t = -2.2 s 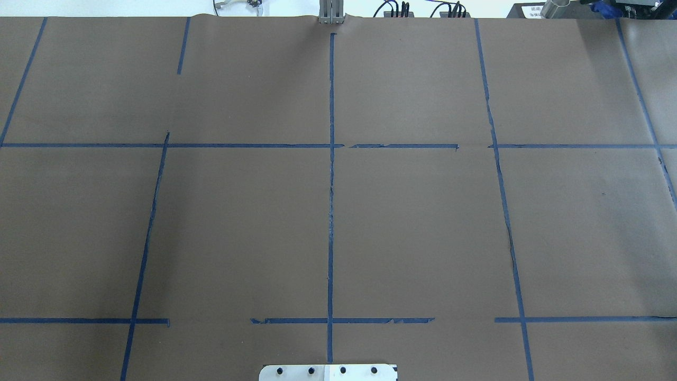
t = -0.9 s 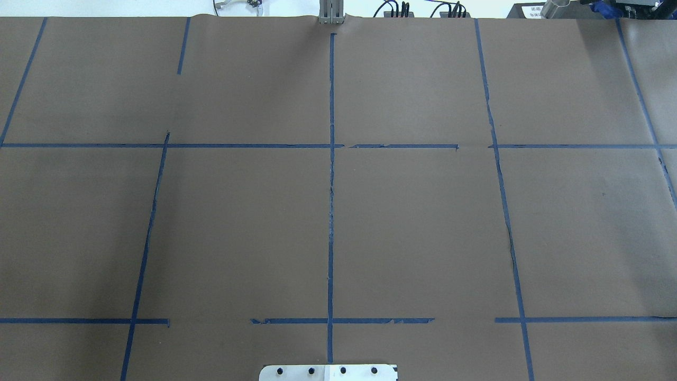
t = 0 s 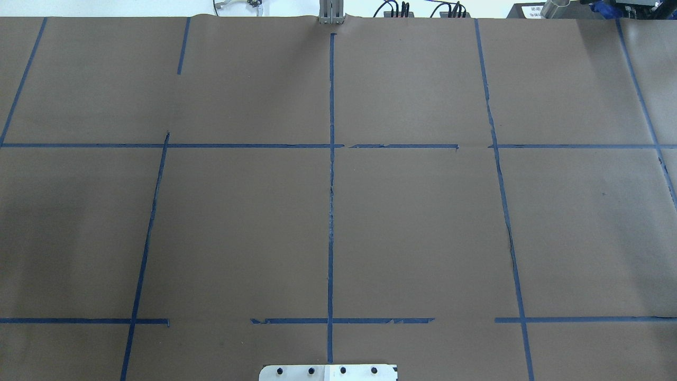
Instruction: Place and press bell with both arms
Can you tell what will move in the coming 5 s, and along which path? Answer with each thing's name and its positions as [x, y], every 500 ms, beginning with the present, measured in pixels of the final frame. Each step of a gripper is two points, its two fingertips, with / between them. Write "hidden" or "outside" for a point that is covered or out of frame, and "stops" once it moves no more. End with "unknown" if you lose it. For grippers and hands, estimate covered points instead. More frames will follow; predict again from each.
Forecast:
light blue bell: hidden hidden hidden hidden hidden hidden hidden [84, 188] [197, 162] [276, 142] [317, 141]
robot's left gripper: outside outside outside outside outside outside outside [72, 187]/[99, 187] [204, 159]/[232, 155] [278, 141]/[303, 134] [305, 145]/[330, 137]

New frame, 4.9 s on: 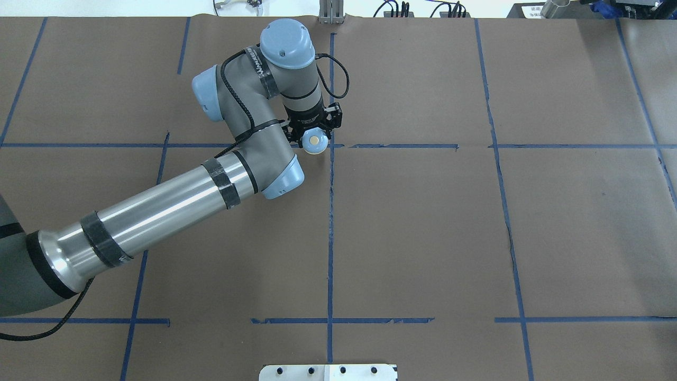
light blue bell: [315, 141] [327, 143] [329, 144] [329, 144] [329, 144] [329, 144] [329, 144] [329, 144] hidden hidden hidden
robot's left gripper: [303, 145]/[327, 137] [316, 147]/[342, 138] [310, 142]/[345, 130] [273, 117]/[310, 105] [167, 115]/[207, 113] [11, 124]/[52, 132] outside outside stops
robot's right gripper: outside outside outside outside outside [637, 143]/outside [495, 130]/[536, 128] [387, 138]/[427, 134] [333, 126]/[344, 126] [327, 125]/[327, 125] [328, 134]/[328, 134]

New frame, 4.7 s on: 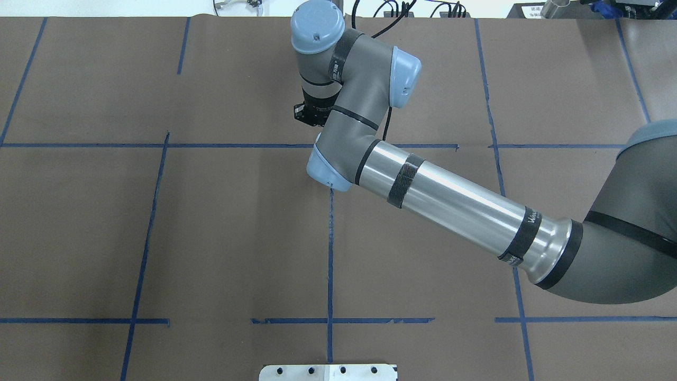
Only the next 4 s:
robot's right gripper: [327, 129]/[327, 129] [328, 135]/[328, 135] [330, 139]/[330, 139] [327, 137]/[327, 137] [321, 116]/[321, 116] [362, 90]/[378, 89] [455, 75]/[494, 67] [587, 108]/[625, 92] outside

